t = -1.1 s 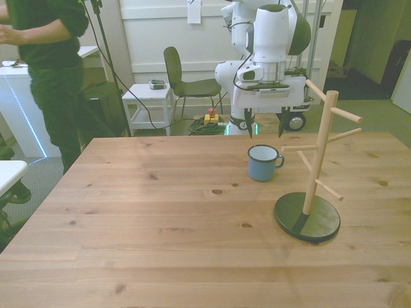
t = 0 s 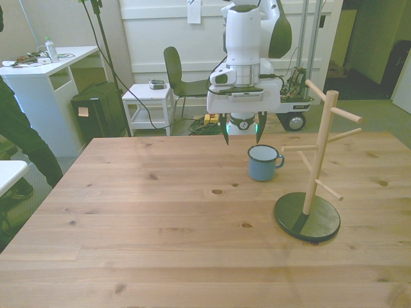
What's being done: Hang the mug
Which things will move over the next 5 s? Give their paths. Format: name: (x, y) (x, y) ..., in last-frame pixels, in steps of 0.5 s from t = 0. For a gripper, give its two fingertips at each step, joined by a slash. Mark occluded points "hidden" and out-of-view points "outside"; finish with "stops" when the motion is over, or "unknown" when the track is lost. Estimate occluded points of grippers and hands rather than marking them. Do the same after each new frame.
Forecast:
blue enamel mug: (263, 163) (264, 163) (264, 163) (264, 163) (266, 163) (267, 159) (268, 147) (268, 135) (273, 139) (277, 143) (281, 146)
robot gripper: (228, 145)/(258, 144) (234, 154)/(261, 152) (241, 163)/(264, 160) (247, 169)/(263, 166) (251, 170)/(258, 167) (252, 165)/(256, 163) (251, 153)/(256, 150) (251, 141)/(256, 138) (255, 145)/(260, 141) (259, 148)/(264, 145) (263, 151)/(268, 148)

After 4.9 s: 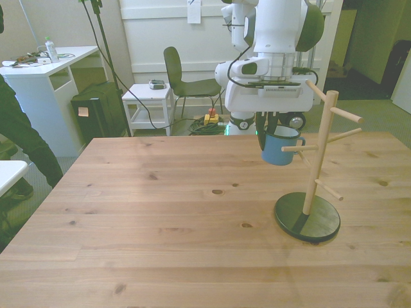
blue enamel mug: (281, 146) (282, 146) (283, 146) (285, 146) (287, 145) (289, 148) (290, 149) (288, 151) (288, 151) (288, 152) (294, 157)
robot gripper: (263, 151)/(268, 148) (264, 151)/(269, 148) (265, 151)/(271, 148) (267, 151)/(272, 148) (268, 150)/(273, 148) (270, 154)/(275, 151) (271, 154)/(276, 151) (269, 157)/(274, 153) (269, 157)/(274, 153) stops

